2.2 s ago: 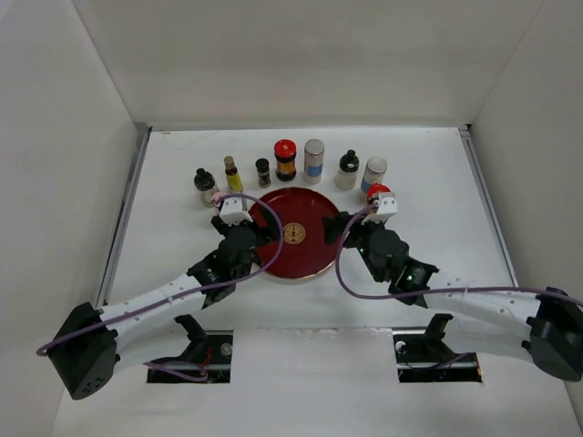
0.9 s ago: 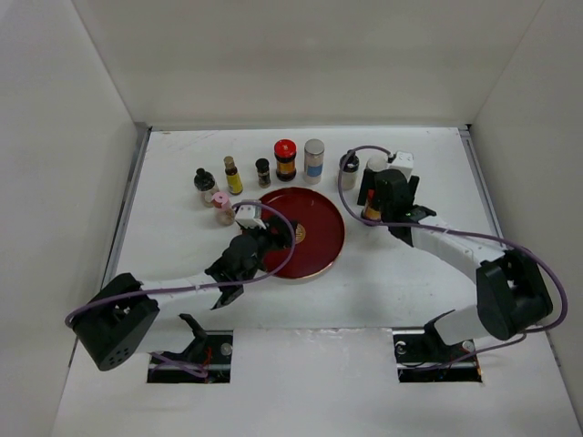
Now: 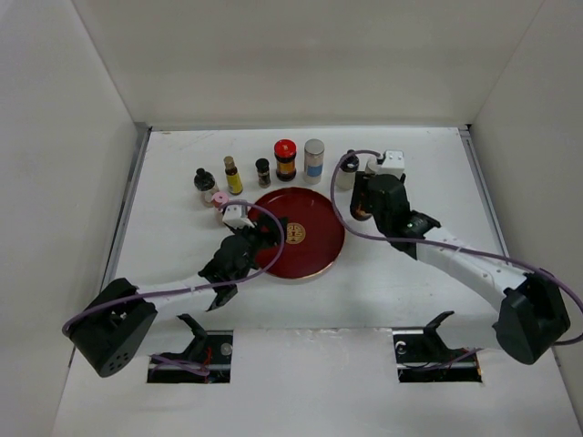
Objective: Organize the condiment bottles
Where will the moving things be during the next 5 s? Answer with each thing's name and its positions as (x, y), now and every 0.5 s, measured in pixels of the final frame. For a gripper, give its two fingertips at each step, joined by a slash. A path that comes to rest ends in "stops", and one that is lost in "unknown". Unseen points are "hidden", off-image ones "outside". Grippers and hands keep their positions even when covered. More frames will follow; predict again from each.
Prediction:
red-lidded sauce jar: (363, 198) (320, 197) (318, 204) stops
silver-lidded shaker with blue label: (373, 177) (373, 178) (373, 178) (373, 178) (372, 183) (356, 204) (331, 226) stops
robot's left gripper: (263, 218)/(285, 216) (258, 217)/(280, 215) (257, 216)/(280, 214) (258, 216)/(280, 214) (258, 216)/(281, 214) (258, 216)/(281, 214) (257, 216)/(280, 214) (258, 216)/(279, 214) (282, 178)/(293, 178) (302, 149)/(328, 153) (304, 146)/(329, 153)
robot's right gripper: (356, 189)/(380, 190) (308, 197)/(330, 194) (305, 183)/(333, 179) (365, 154)/(393, 159) (369, 164)/(388, 167) (351, 192)/(372, 192) (321, 211)/(341, 207) (317, 211)/(346, 206) (352, 199)/(364, 200) (362, 200)/(380, 205) (360, 201)/(379, 205)

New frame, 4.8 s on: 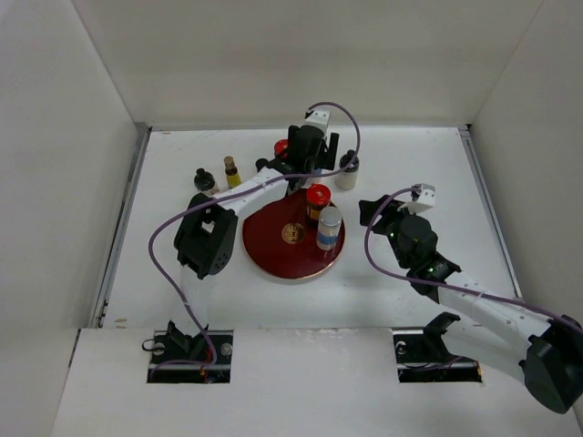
silver-lidded shaker with blue label: (313, 161) (313, 161) (321, 151) hidden (289, 197) (297, 193) stops
robot's left gripper: (303, 149)/(329, 155) (307, 147)/(325, 151) (311, 134)/(331, 140) (267, 155)/(290, 158) (276, 184)/(297, 186) (284, 180)/(303, 183) (283, 174)/(312, 178) (274, 125)/(304, 125) (275, 142)/(301, 145) (274, 140)/(299, 143) (274, 144)/(297, 147)

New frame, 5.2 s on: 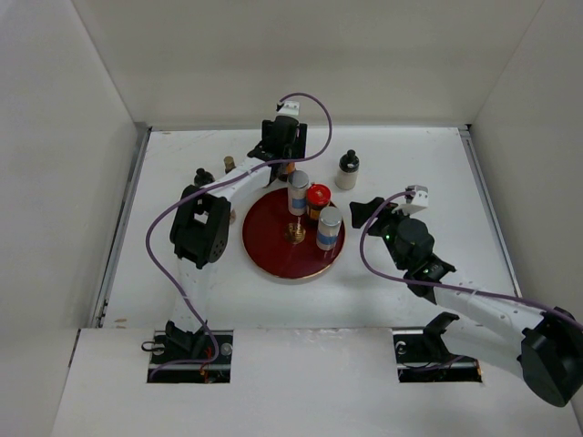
red-lidded sauce jar: (285, 160) (285, 160) (286, 158) (288, 150) (275, 157) (275, 200) stops
robot's left gripper: (274, 144)/(296, 147) (274, 146)/(296, 149) (276, 145)/(297, 148) (277, 126)/(300, 129) (257, 138)/(283, 140) (258, 188)/(281, 192) (261, 187)/(284, 190) (261, 184)/(284, 186) (255, 183)/(286, 183) (250, 194)/(282, 191) (247, 195)/(278, 191)
robot's right gripper: (352, 202)/(374, 206) (351, 203)/(373, 206) (351, 202)/(374, 206) (351, 202)/(374, 206) (353, 201)/(375, 204) (354, 200)/(375, 203) (356, 201)/(376, 205) (352, 187)/(369, 191) (352, 162)/(373, 168) (340, 160)/(364, 163) (344, 162)/(363, 163)

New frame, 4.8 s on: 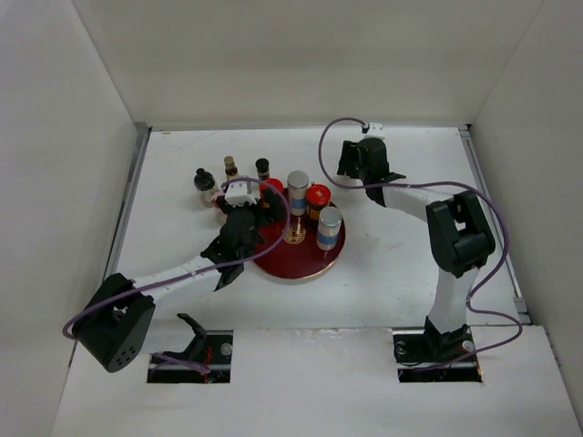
white bottle with black cap: (347, 170) (353, 173) (342, 163) (330, 197) (318, 232) (309, 257) stops
robot's left gripper: (247, 197)/(278, 193) (245, 200)/(275, 196) (239, 197)/(268, 191) (224, 194)/(251, 184) (224, 197)/(252, 187) (235, 170)/(264, 162) (247, 161)/(273, 157) (253, 158)/(278, 155) (255, 167)/(275, 166) (257, 151)/(270, 150) (232, 142)/(249, 139)
robot's right gripper: (342, 163)/(362, 164) (348, 165)/(367, 166) (338, 153)/(360, 150) (293, 232)/(312, 222) (297, 248)/(315, 239) (293, 246)/(318, 233) (317, 220)/(344, 209) (321, 224)/(348, 215) stops

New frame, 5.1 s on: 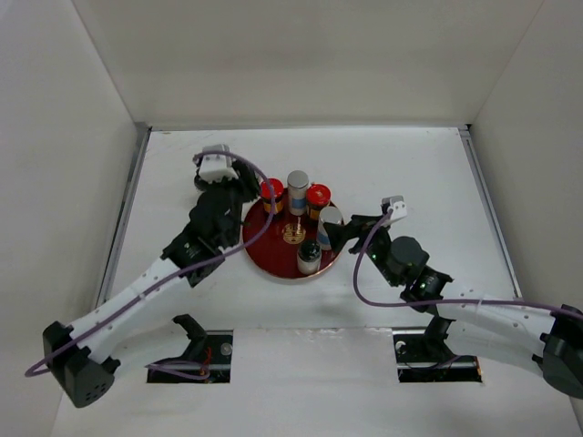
pink-capped spice jar: hidden (223, 208) (223, 208) (223, 208) (223, 208) hidden hidden hidden hidden hidden (261, 224)
robot's left gripper: (233, 167)/(249, 164) (271, 207)/(286, 207) (285, 210)/(299, 211) (283, 208)/(309, 210) (240, 188)/(268, 184) (209, 206)/(235, 199) (213, 200)/(228, 195) (224, 187)/(241, 183) (256, 213)/(273, 213) (252, 212)/(275, 212) (230, 194)/(249, 190)

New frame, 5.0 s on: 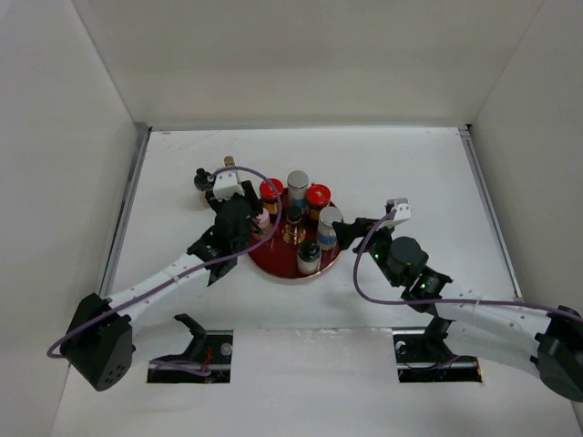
beige spice bottle with black cap: (207, 188) hidden hidden hidden hidden hidden hidden (283, 240) stops
robot's left gripper: (230, 194)/(249, 190) (198, 184)/(221, 173) (194, 182)/(218, 171) (195, 182)/(213, 174) (198, 185)/(219, 177) (227, 193)/(251, 190) (270, 221)/(292, 227) (276, 227)/(297, 232) (272, 225)/(299, 231) (250, 183)/(274, 182) (225, 154)/(244, 150)

